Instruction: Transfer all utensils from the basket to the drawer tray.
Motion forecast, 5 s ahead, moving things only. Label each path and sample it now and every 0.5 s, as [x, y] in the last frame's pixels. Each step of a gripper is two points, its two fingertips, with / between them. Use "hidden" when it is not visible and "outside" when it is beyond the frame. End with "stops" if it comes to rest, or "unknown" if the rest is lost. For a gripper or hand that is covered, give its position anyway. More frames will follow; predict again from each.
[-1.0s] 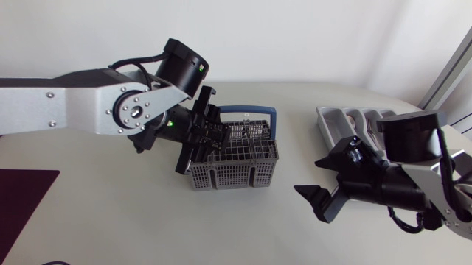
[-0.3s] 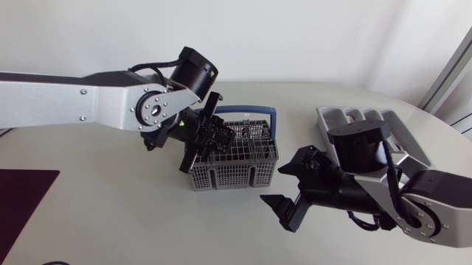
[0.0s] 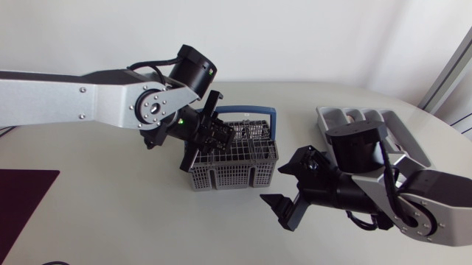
small metal spoon: hidden hidden [220, 134] [224, 137] [257, 159] [270, 158] [269, 156] [268, 154] [302, 161] [340, 170] [378, 178]
robot's left gripper: [222, 139]/[221, 140] [222, 126]/[221, 127] [220, 107]/[219, 108] [213, 117]/[213, 118] [245, 136]/[245, 137] [250, 137]/[251, 138] [248, 137]/[248, 137] [249, 137]/[249, 138] [247, 111]/[263, 121] [197, 58]/[230, 71] [161, 69]/[194, 82]
robot's right gripper: [260, 199]/[280, 171] [254, 203]/[274, 174] [254, 204]/[274, 174] [254, 196]/[276, 166] [265, 175]/[292, 147] [258, 157]/[276, 138] [255, 152]/[261, 145] [255, 149]/[256, 148] [253, 154]/[253, 154] [306, 168]/[306, 168] [365, 178]/[365, 178]

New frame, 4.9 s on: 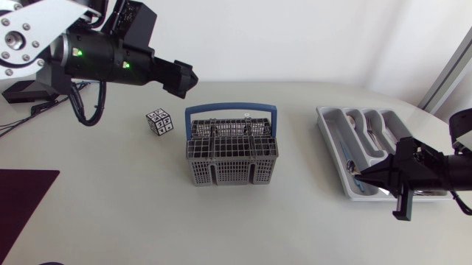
small metal spoon: [370, 177] [410, 185] stops
robot's left gripper: [166, 67]/[199, 80] [159, 81]/[192, 95] [149, 98]/[180, 112] [140, 118]/[169, 133] [152, 139]/[177, 154] [159, 137]/[183, 153] [156, 135]/[179, 150] [102, 112]/[134, 124] [80, 117]/[119, 130] [62, 135]/[105, 144] [61, 153]/[103, 158]
robot's right gripper: [354, 179]/[354, 179] [398, 187]/[398, 187] [407, 190]/[406, 181] [386, 174]/[385, 154] [292, 158]/[297, 141] [269, 158]/[276, 142] [271, 158]/[279, 142] [317, 145]/[339, 120] [354, 140]/[392, 122] [364, 151]/[407, 138] [370, 158]/[414, 152]

